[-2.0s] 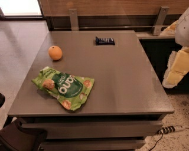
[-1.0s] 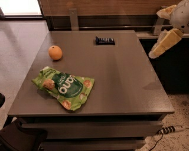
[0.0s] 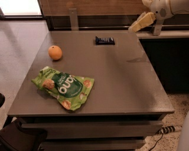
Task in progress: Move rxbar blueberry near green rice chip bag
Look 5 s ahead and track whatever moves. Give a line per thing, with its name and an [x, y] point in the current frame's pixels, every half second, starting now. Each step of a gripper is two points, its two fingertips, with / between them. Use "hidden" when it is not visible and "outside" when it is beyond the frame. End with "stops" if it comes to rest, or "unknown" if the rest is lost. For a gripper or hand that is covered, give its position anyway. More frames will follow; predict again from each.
robot gripper with yellow fingers: [131, 30]/[143, 1] [128, 31]/[140, 3] [121, 35]/[132, 9] [113, 40]/[123, 16] [108, 43]/[116, 22] [105, 46]/[112, 26] [104, 48]/[111, 29] [103, 50]/[110, 32] [102, 50]/[109, 34] [101, 50]/[107, 36] [101, 49]/[105, 38]

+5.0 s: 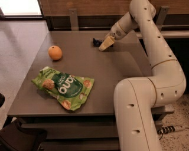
dark blue snack bar: [103, 43] [103, 44] [102, 44] [104, 43] [109, 39] [116, 33] [125, 21] [124, 27] [112, 59] [104, 77] [101, 84]
robot gripper with yellow fingers: [101, 49]/[105, 38] [101, 48]/[104, 40] [101, 47]/[103, 40] [103, 46]/[105, 39] [108, 42]/[110, 35] [115, 36]/[117, 30] [123, 24]/[125, 18] [123, 32]/[125, 24] [111, 63]/[112, 54] [103, 82]/[104, 72] [100, 89]/[101, 78]

